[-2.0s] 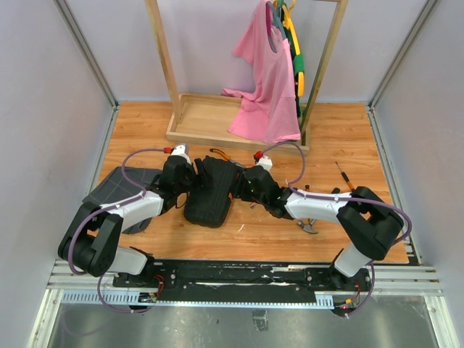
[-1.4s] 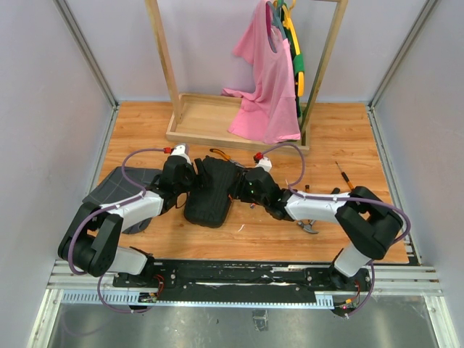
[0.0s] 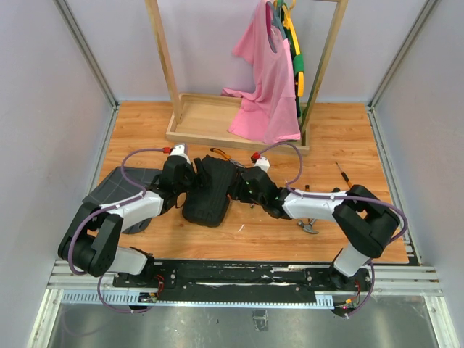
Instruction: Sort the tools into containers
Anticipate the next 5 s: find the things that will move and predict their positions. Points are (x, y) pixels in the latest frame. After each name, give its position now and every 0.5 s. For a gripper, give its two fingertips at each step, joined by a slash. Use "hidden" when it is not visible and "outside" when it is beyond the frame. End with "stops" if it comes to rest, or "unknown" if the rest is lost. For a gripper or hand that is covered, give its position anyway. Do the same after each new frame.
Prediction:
robot's right gripper: (228, 191)/(238, 192) (227, 190)/(237, 190) (230, 190)/(234, 189) (234, 192)/(244, 191) (243, 200)/(255, 201) (232, 192)/(244, 196) (228, 189)/(240, 197) (226, 189)/(236, 197) (222, 187)/(231, 196) stops

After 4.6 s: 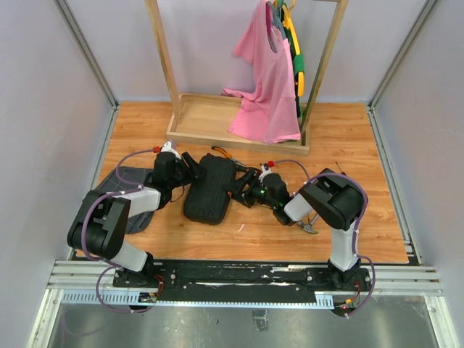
robot's right gripper: (223, 187)/(229, 195) (226, 187)/(233, 195) (228, 186)/(237, 193) (228, 186)/(238, 192) (230, 186)/(241, 191) (234, 186)/(242, 189) (241, 188)/(250, 191) (237, 191)/(252, 196) (229, 188)/(242, 195) (230, 187)/(239, 194) (236, 186)/(241, 189)

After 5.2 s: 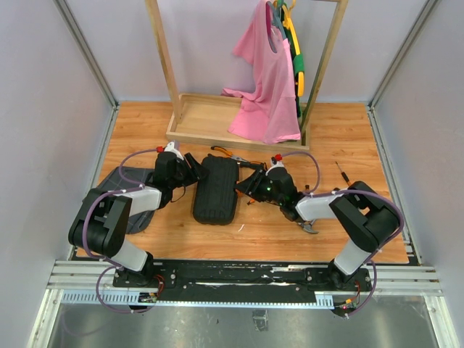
black plastic tool case: (217, 190) (217, 190) (214, 195) (210, 201) stops
robot's left gripper: (199, 176)/(208, 172) (199, 176)/(208, 172) (194, 180)/(205, 175) (184, 193)/(200, 188) (185, 193)/(201, 188) (184, 193)/(199, 189) (183, 192)/(198, 187) (179, 195)/(194, 189) (179, 198)/(193, 191) (179, 194)/(194, 188) (182, 178)/(197, 175)
robot's right gripper: (236, 186)/(242, 189) (247, 189)/(255, 192) (249, 187)/(261, 190) (245, 189)/(258, 191) (242, 192)/(254, 193) (241, 194)/(253, 195) (240, 193)/(253, 195) (240, 193)/(253, 195) (239, 193)/(252, 194) (239, 194)/(252, 195) (235, 188)/(248, 189)

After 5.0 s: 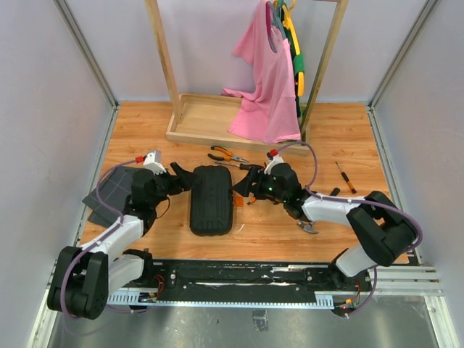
black plastic tool case: (212, 201) (213, 200) (219, 199) (221, 198) (222, 197) (222, 197) (221, 197) (221, 197) (219, 197) stops
robot's left gripper: (182, 177)/(197, 174) (183, 193)/(199, 187) (197, 203)/(211, 198) (203, 198)/(217, 194) (203, 197)/(215, 194) (203, 197)/(214, 194) (202, 197)/(214, 193) (199, 196)/(215, 191) stops
robot's right gripper: (234, 187)/(247, 189) (225, 191)/(237, 194) (226, 188)/(236, 191) (232, 186)/(242, 190) (231, 190)/(243, 193) (231, 190)/(242, 193) (230, 186)/(240, 189) (231, 184)/(242, 188) (230, 187)/(242, 192) (227, 187)/(237, 192) (225, 183)/(234, 188)

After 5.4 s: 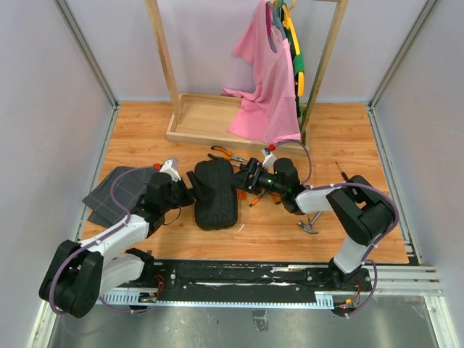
robot's left gripper: (196, 194)/(213, 189) (196, 193)/(212, 188) (199, 195)/(214, 190) (200, 200)/(215, 195) (196, 203)/(211, 198) (198, 205)/(213, 201) (200, 205)/(215, 201) (200, 205)/(215, 201) (202, 205)/(216, 200) (203, 203)/(217, 199) (194, 194)/(212, 189)
robot's right gripper: (225, 181)/(234, 186) (223, 181)/(232, 186) (216, 180)/(224, 183) (215, 188)/(227, 189) (230, 190)/(245, 192) (227, 195)/(240, 200) (225, 194)/(238, 199) (225, 189)/(236, 194) (222, 189)/(234, 193) (225, 190)/(239, 193) (239, 194)/(256, 196)

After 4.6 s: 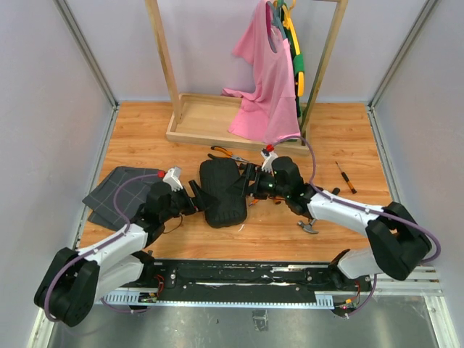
black plastic tool case: (223, 193) (223, 193) (223, 193) (223, 193) (223, 191) (223, 190) (224, 188) (223, 187) (218, 189) (213, 192) (207, 195)
robot's left gripper: (202, 202)/(217, 198) (194, 195)/(212, 190) (196, 199)/(214, 193) (200, 199)/(219, 194) (202, 198)/(221, 193) (205, 197)/(222, 192) (194, 194)/(212, 187) (173, 189)/(193, 179) (158, 184)/(179, 172) (150, 186)/(172, 174) (147, 187)/(169, 174)
robot's right gripper: (227, 190)/(241, 192) (241, 195)/(257, 197) (250, 200)/(255, 201) (250, 205)/(253, 205) (242, 201)/(245, 201) (236, 199)/(239, 200) (232, 195)/(234, 196) (224, 187)/(227, 188) (200, 189)/(203, 188) (192, 201)/(196, 199) (191, 208)/(197, 205)

